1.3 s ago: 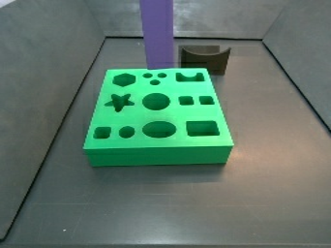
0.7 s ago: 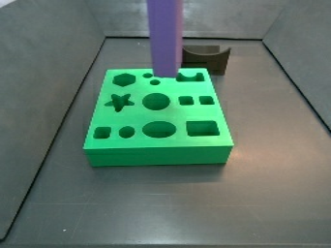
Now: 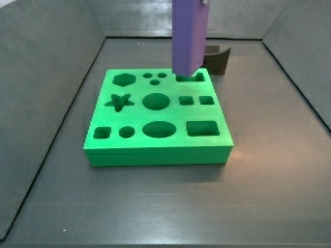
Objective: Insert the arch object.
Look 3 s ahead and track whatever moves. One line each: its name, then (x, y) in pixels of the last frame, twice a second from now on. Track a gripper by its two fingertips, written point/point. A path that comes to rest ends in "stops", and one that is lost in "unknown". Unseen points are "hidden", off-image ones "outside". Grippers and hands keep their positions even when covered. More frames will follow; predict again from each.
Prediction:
purple arch block: (190, 35) (192, 37) (195, 39) (196, 40) (193, 40) (198, 48) (196, 55)
robot gripper: (206, 5)/(186, 1) (206, 15)/(190, 11) (204, 28)/(196, 22) (200, 31)/(197, 25) (195, 31)/(194, 24) (202, 43)/(200, 36) (199, 57)/(198, 50)

